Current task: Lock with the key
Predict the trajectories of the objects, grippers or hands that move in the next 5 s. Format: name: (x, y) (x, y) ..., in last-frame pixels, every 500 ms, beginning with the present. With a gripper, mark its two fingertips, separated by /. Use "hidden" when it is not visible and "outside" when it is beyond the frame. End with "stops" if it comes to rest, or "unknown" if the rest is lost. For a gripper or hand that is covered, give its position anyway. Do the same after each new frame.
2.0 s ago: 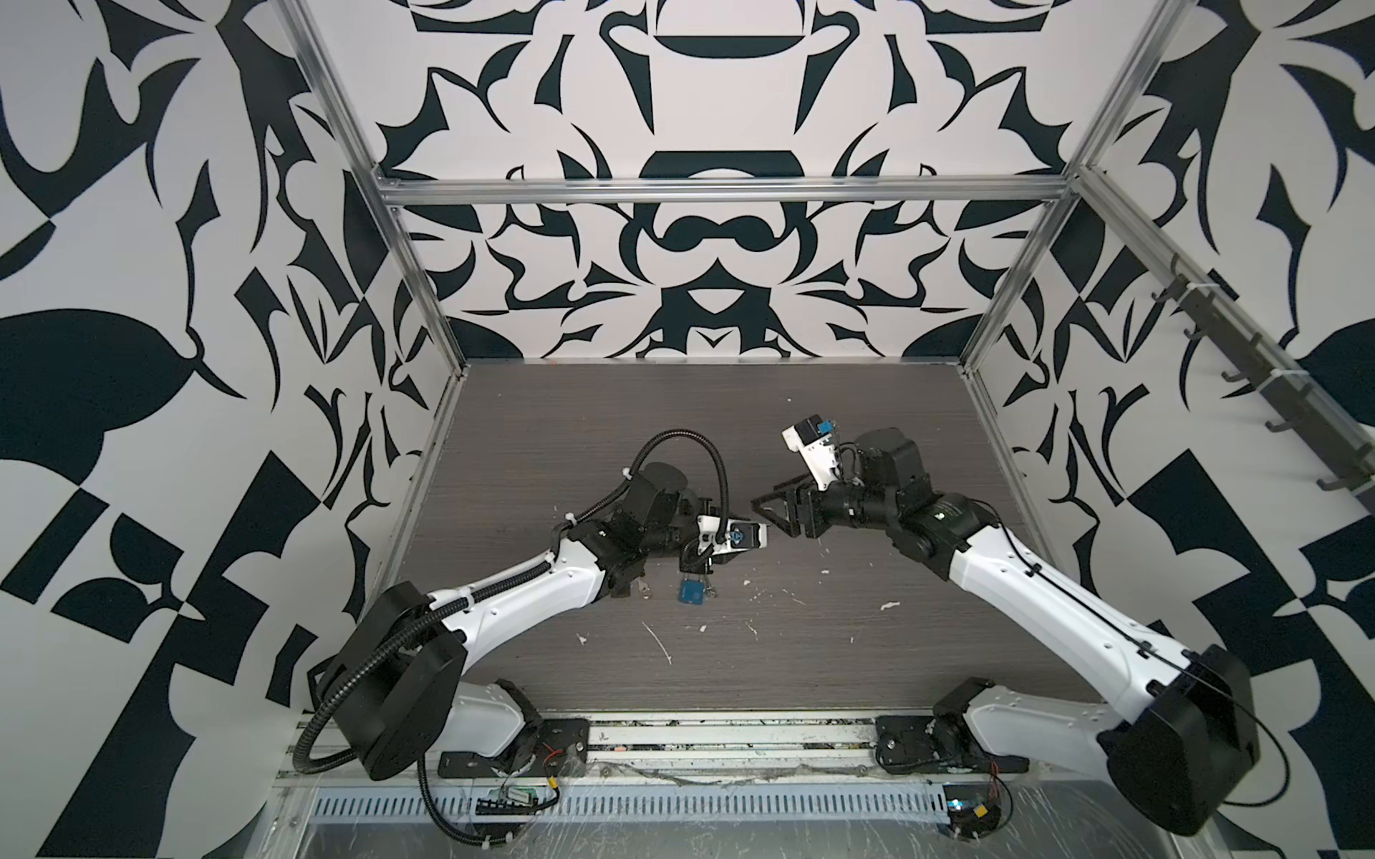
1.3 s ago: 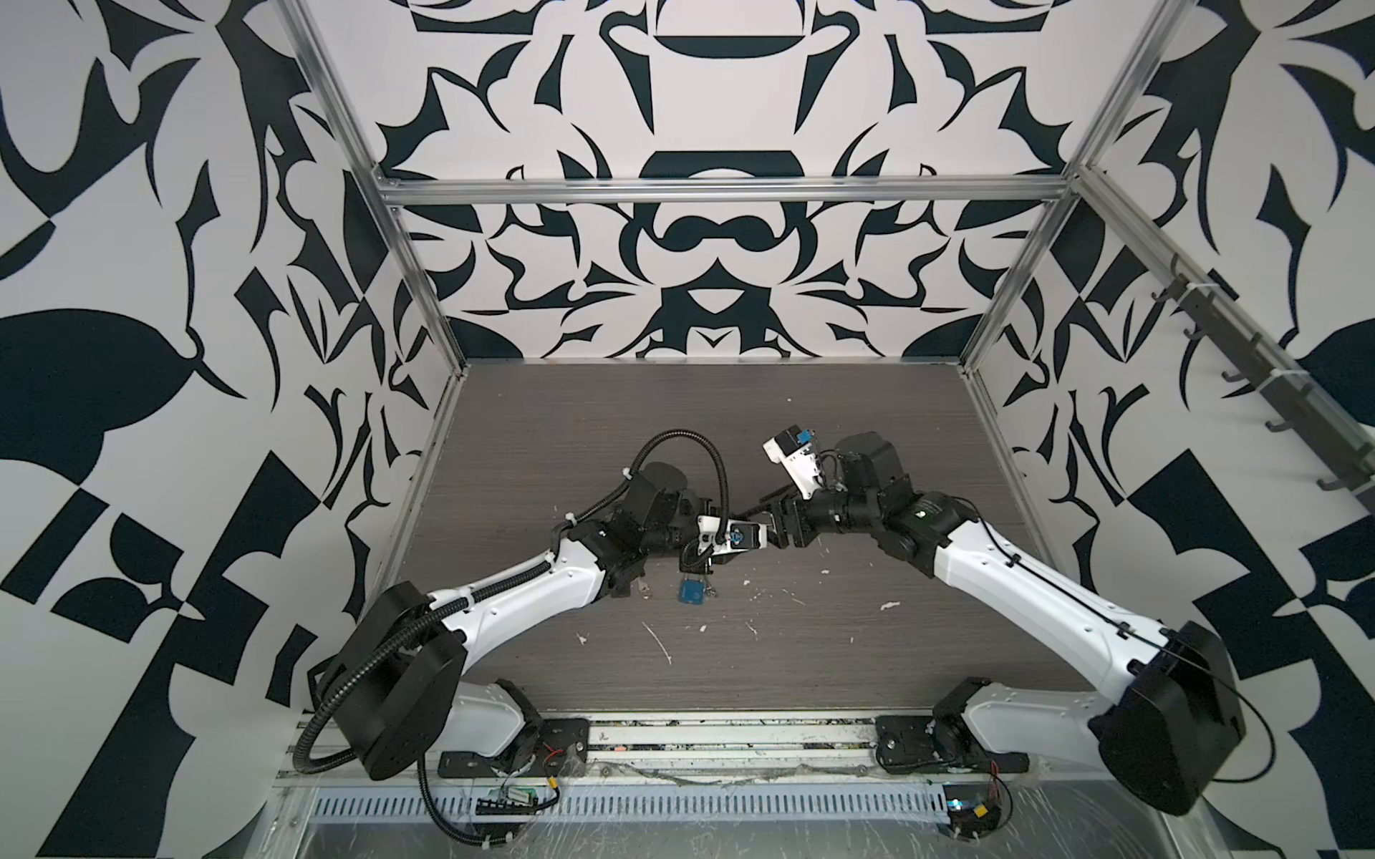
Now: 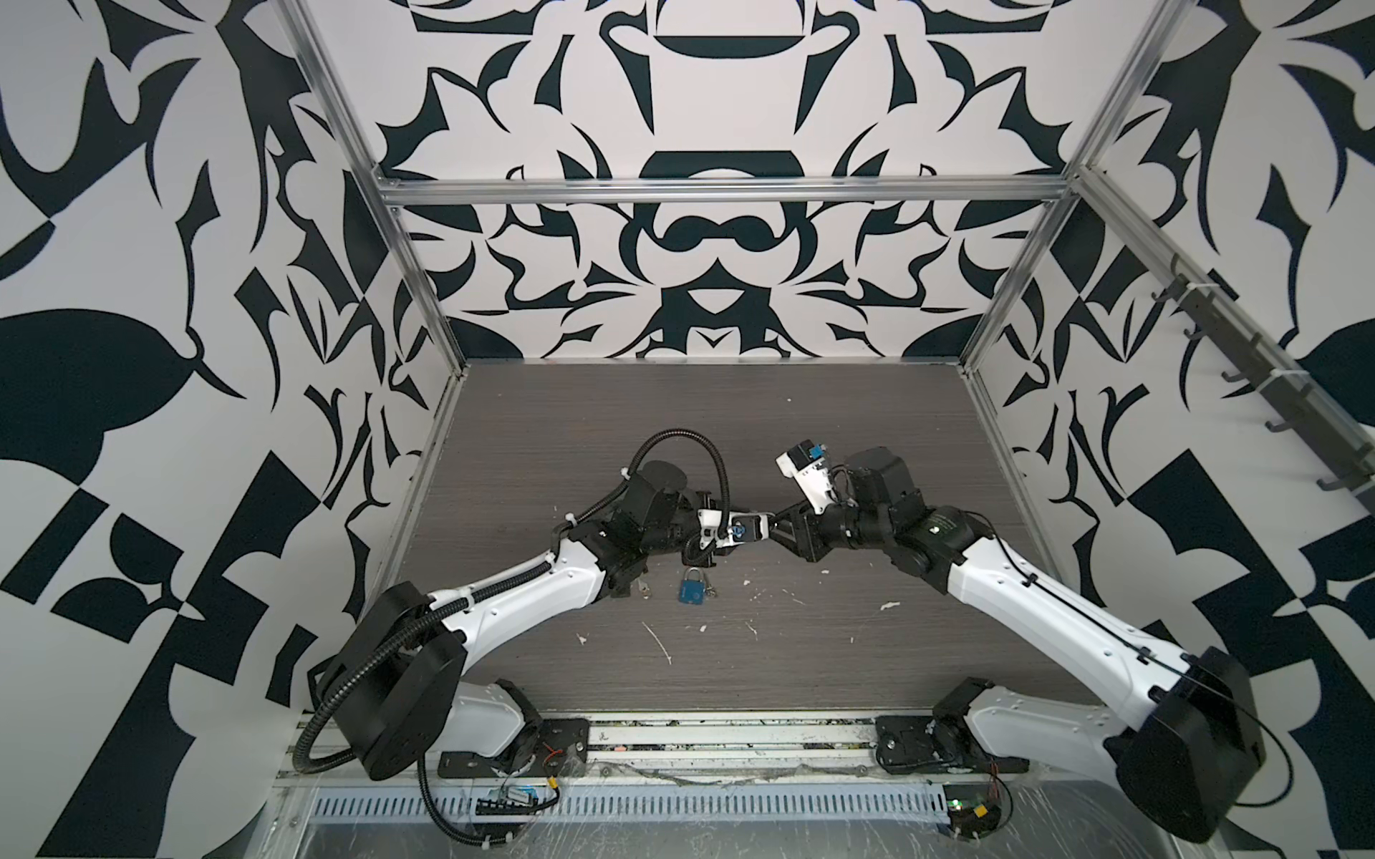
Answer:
large brass padlock: (750, 520) (752, 518) (752, 515) (752, 515) (756, 513) (758, 509) (763, 507) (759, 505) (752, 501) (745, 495) (737, 491)
robot's right gripper: (760, 529)/(770, 523) (761, 523)/(771, 518) (765, 509)/(772, 507) (768, 507)/(769, 507) (765, 505)/(767, 505) (762, 501)/(763, 501) (760, 497)/(761, 497) (757, 501)/(759, 501) (754, 498)/(756, 498) (748, 498)/(750, 498) (737, 497)/(738, 497)

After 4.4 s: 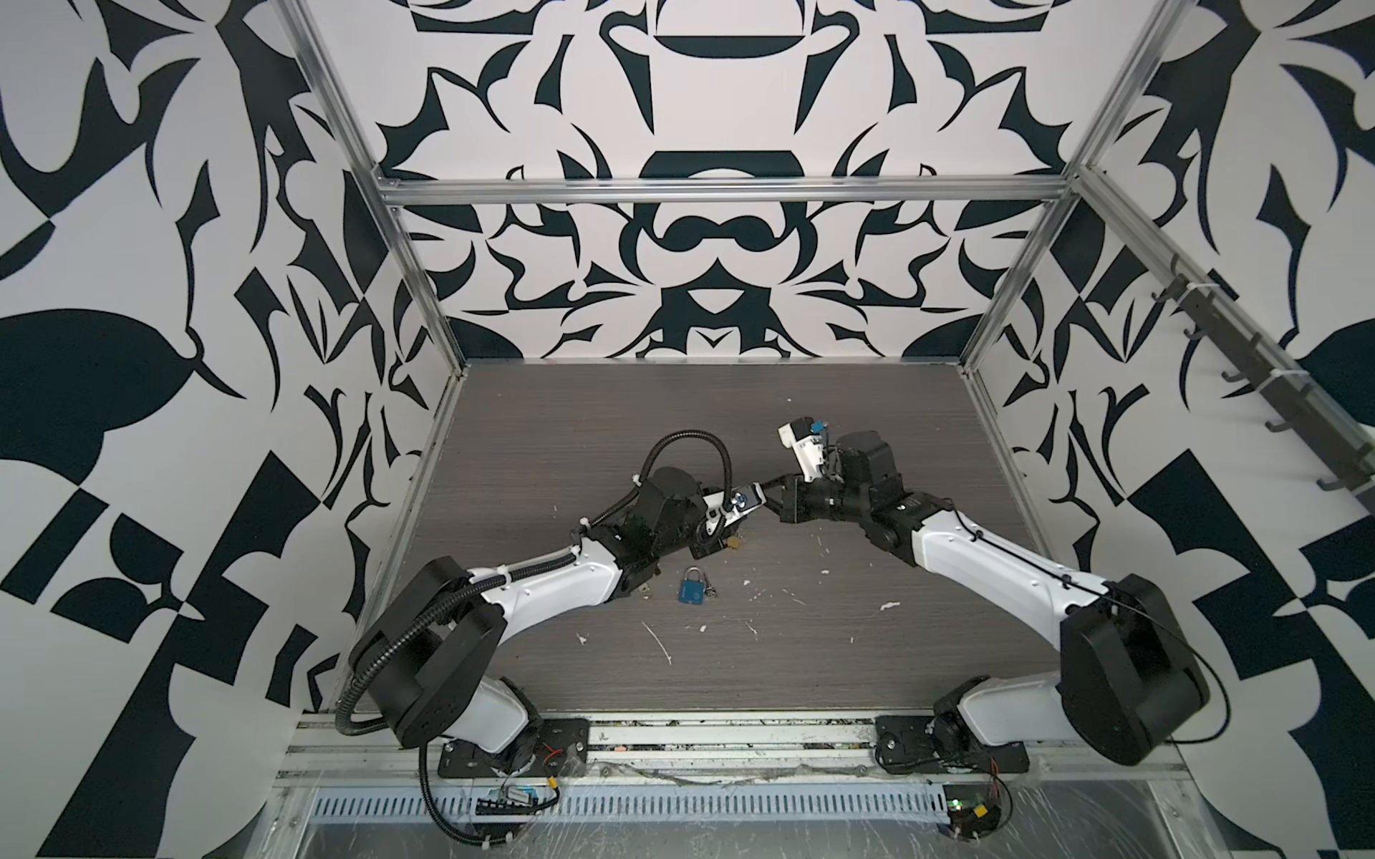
large brass padlock: (748, 496) (739, 492) (733, 490) (729, 500) (726, 502) (714, 480) (706, 444) (702, 458) stops
robot's left gripper: (739, 495)/(747, 513) (727, 496)/(736, 514) (722, 494)/(731, 511) (713, 511)/(722, 528) (718, 504)/(728, 522) (705, 478)/(720, 492) (699, 452)/(713, 446) (701, 470)/(711, 458) stops
robot's right gripper: (750, 498)/(752, 498) (738, 499)/(740, 499) (732, 497)/(734, 497) (721, 514)/(723, 514) (732, 505)/(733, 505) (774, 479)/(791, 474) (759, 529)/(772, 517) (731, 495)/(743, 488) (717, 478)/(727, 473) (710, 473)/(718, 469) (707, 471)/(715, 468)

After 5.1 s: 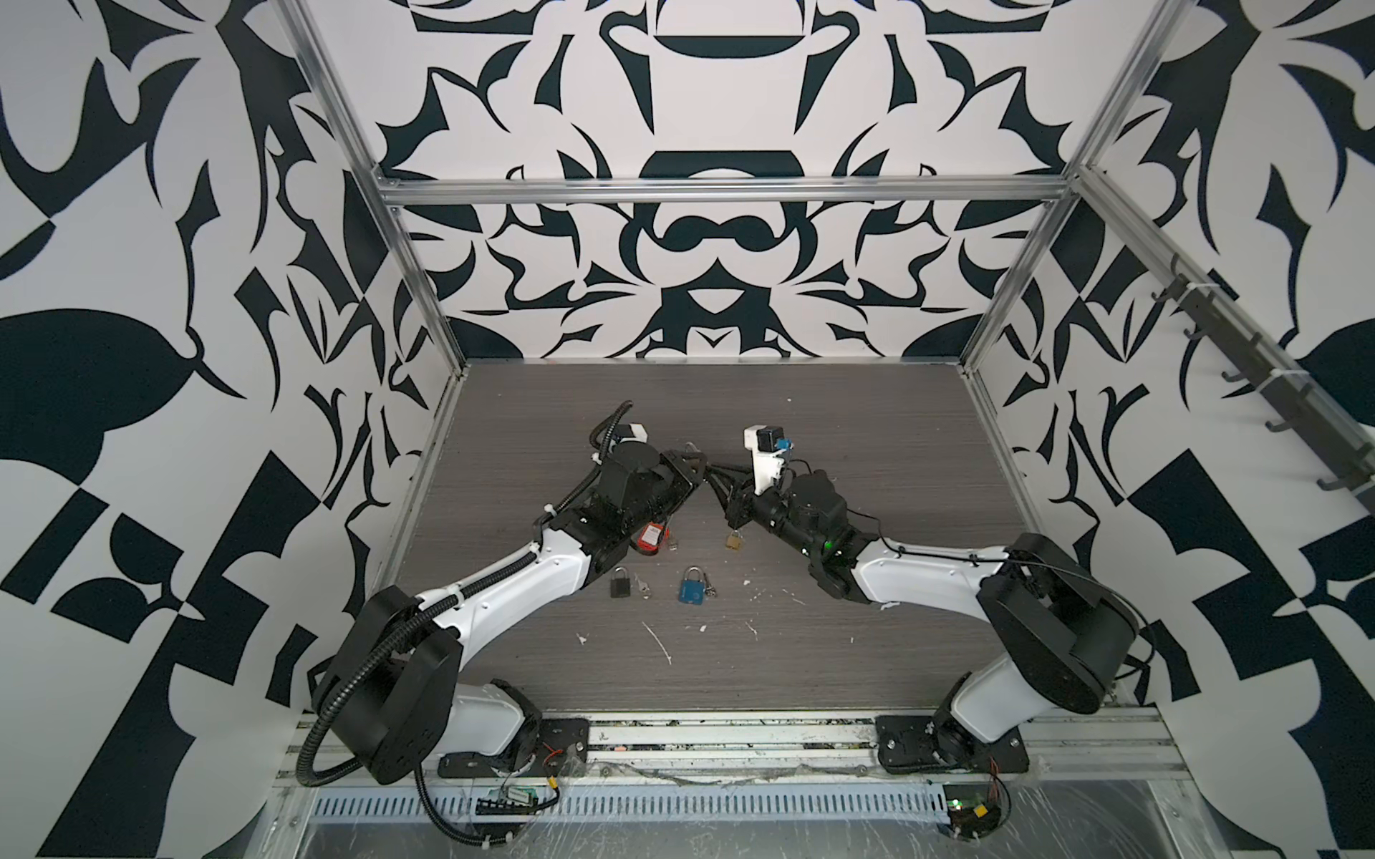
large brass padlock: (692, 457) (691, 458) (689, 461) (687, 468) hidden hidden (601, 415) (574, 429) hidden hidden (569, 434)
robot's left gripper: (693, 470)/(703, 458) (691, 470)/(701, 458) (688, 470)/(697, 458) (649, 455)/(657, 442) (644, 443)/(645, 442) (579, 399)/(625, 390) (572, 395)/(613, 408) (552, 412)/(586, 424) (568, 421)/(596, 432) stops
robot's right gripper: (705, 470)/(712, 466) (702, 471)/(706, 469) (701, 473)/(702, 472) (723, 505)/(724, 505) (722, 506)/(723, 506) (708, 508)/(727, 495) (690, 540)/(719, 511) (685, 543)/(715, 517) stops

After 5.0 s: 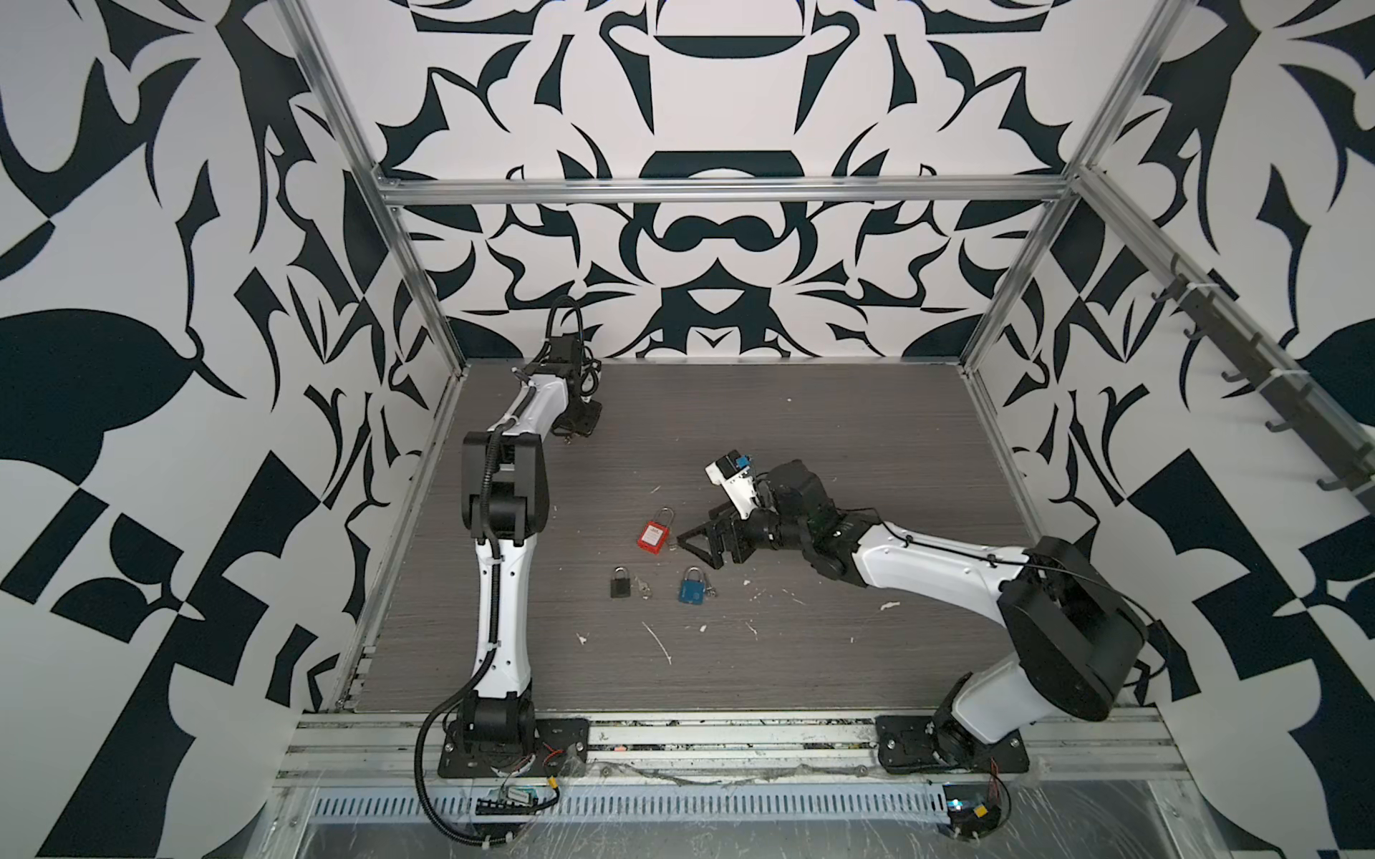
large brass padlock: (569, 434) (571, 436) hidden hidden hidden (632, 434) (695, 441) (721, 437) (728, 436) stops
robot's left gripper: (570, 421)/(588, 427) (570, 428)/(589, 433) (570, 430)/(589, 434) (571, 433)/(587, 435) (579, 442)/(595, 443) (613, 430)/(624, 417) (701, 452)/(710, 438) (721, 443)/(729, 428) (726, 445)/(735, 431) stops
robot's right gripper: (679, 541)/(709, 516) (679, 541)/(709, 516) (679, 540)/(709, 516) (680, 539)/(710, 514) (685, 522)/(717, 498) (732, 472)/(760, 464) (722, 488)/(743, 486) (727, 471)/(742, 468) (747, 450)/(758, 450) stops

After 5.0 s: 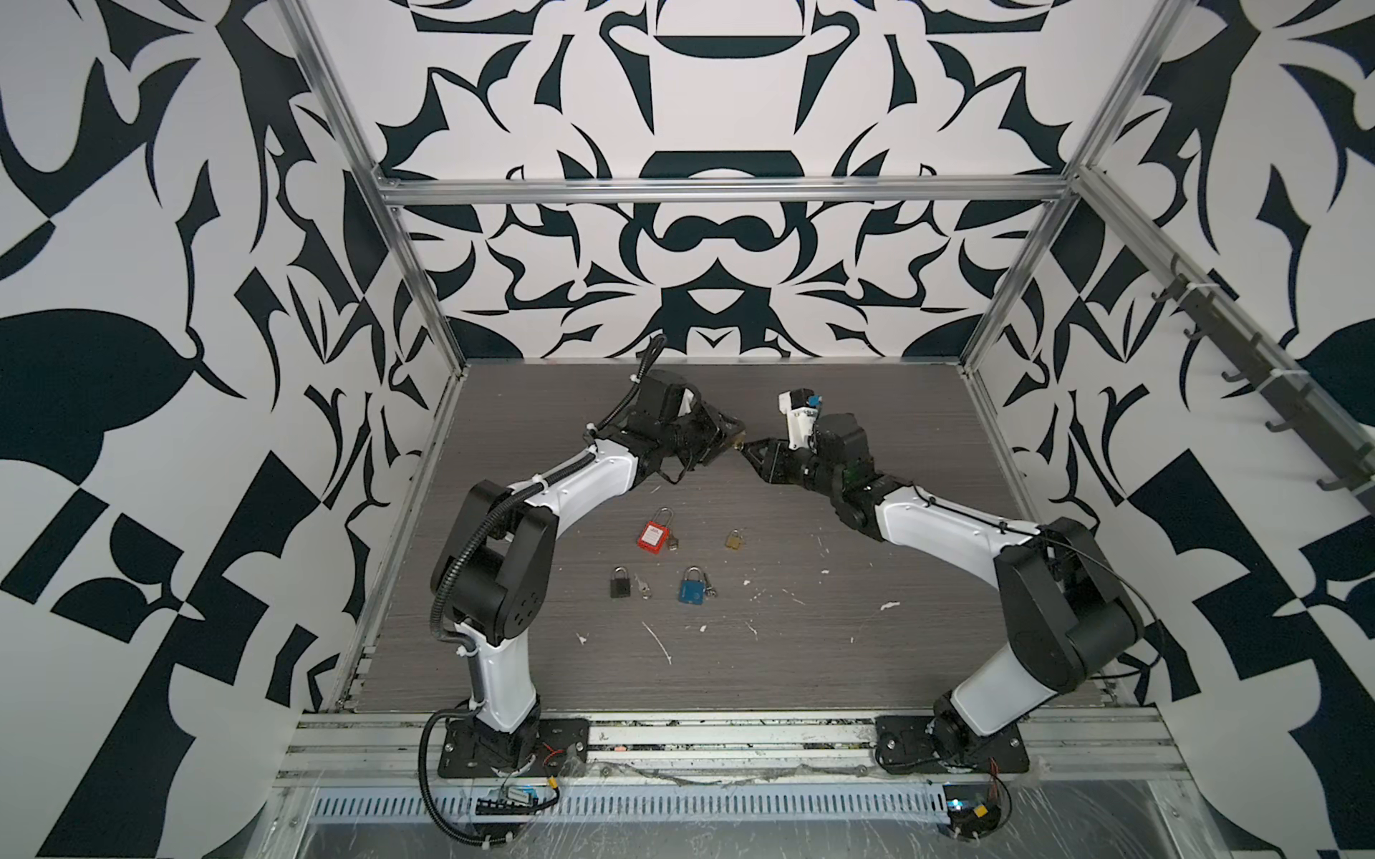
large brass padlock: (735, 434) (733, 434) (732, 434) (730, 434) (730, 434) (730, 434) (728, 434) (728, 430) (704, 421) (720, 481) (748, 559)
robot's left gripper: (734, 441)/(744, 427) (734, 444)/(745, 431) (732, 442)/(743, 429) (731, 442)/(743, 430) (731, 442)/(743, 430) (730, 442)/(742, 430) (728, 442)/(740, 430) (725, 438)/(739, 428) (713, 440)/(728, 430) (708, 439)/(724, 431) (761, 581)/(780, 586)
robot's right gripper: (741, 448)/(751, 448) (743, 446)/(753, 447) (745, 439)/(753, 439) (740, 448)/(747, 448) (736, 448)/(742, 449) (737, 445)/(739, 445) (736, 446)/(737, 446) (739, 445)/(740, 445) (740, 477)/(741, 477) (779, 523)/(780, 523) (837, 569)/(838, 569)

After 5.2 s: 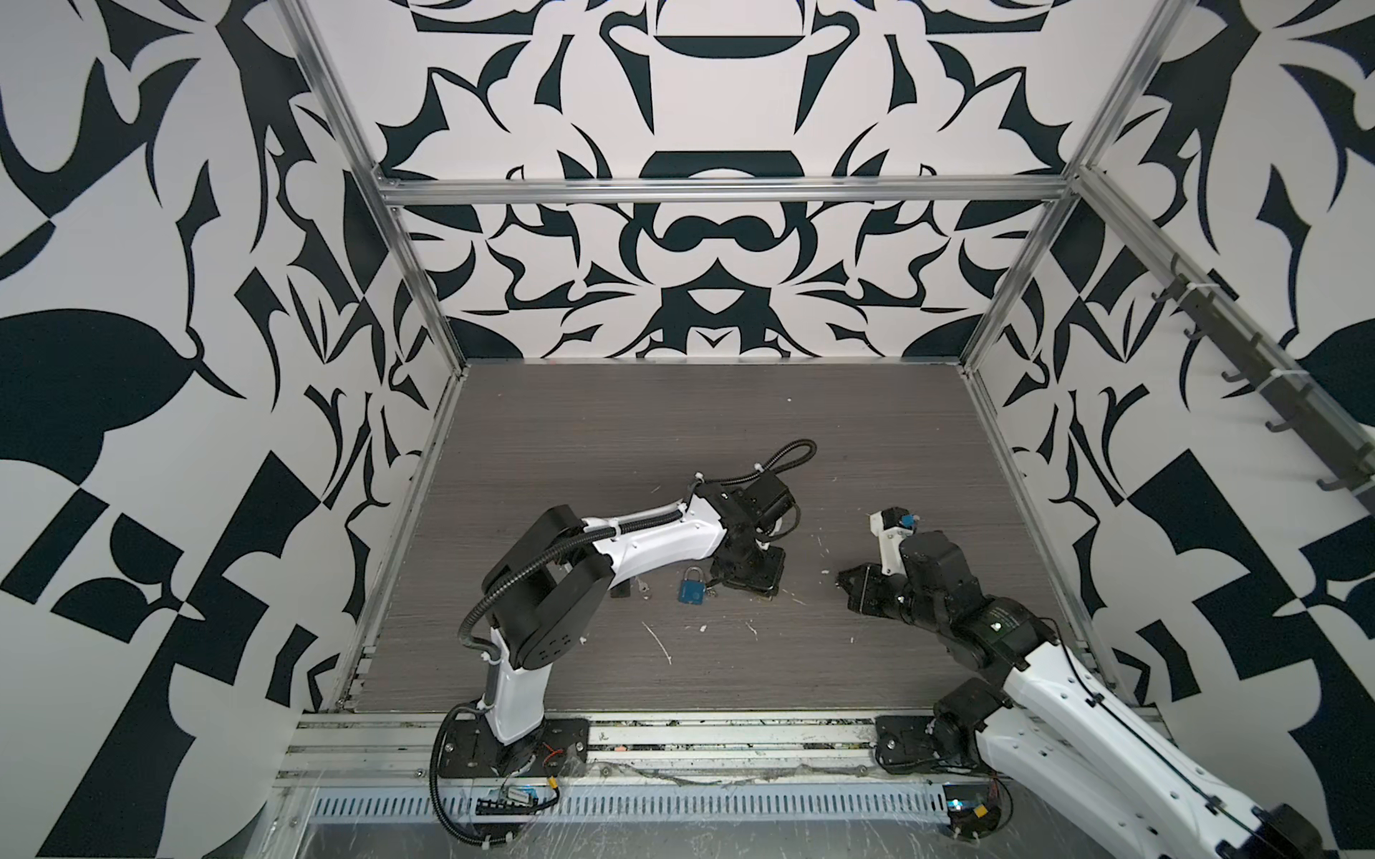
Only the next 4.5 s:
robot's left gripper: (755, 588)/(774, 592) (759, 592)/(777, 596) (760, 589)/(781, 596) (743, 557)/(774, 565) (682, 486)/(720, 493) (607, 435)/(652, 433) (470, 490)/(516, 466) (499, 505)/(551, 493) (518, 491)/(571, 487) (519, 488)/(572, 485)
robot's right gripper: (839, 577)/(839, 577) (822, 582)/(823, 582) (815, 593)/(816, 593) (808, 597)/(809, 597) (796, 596)/(797, 597) (789, 593)/(801, 597) (836, 482)/(893, 486) (894, 505)/(952, 513) (868, 493)/(921, 494) (865, 494)/(917, 494)

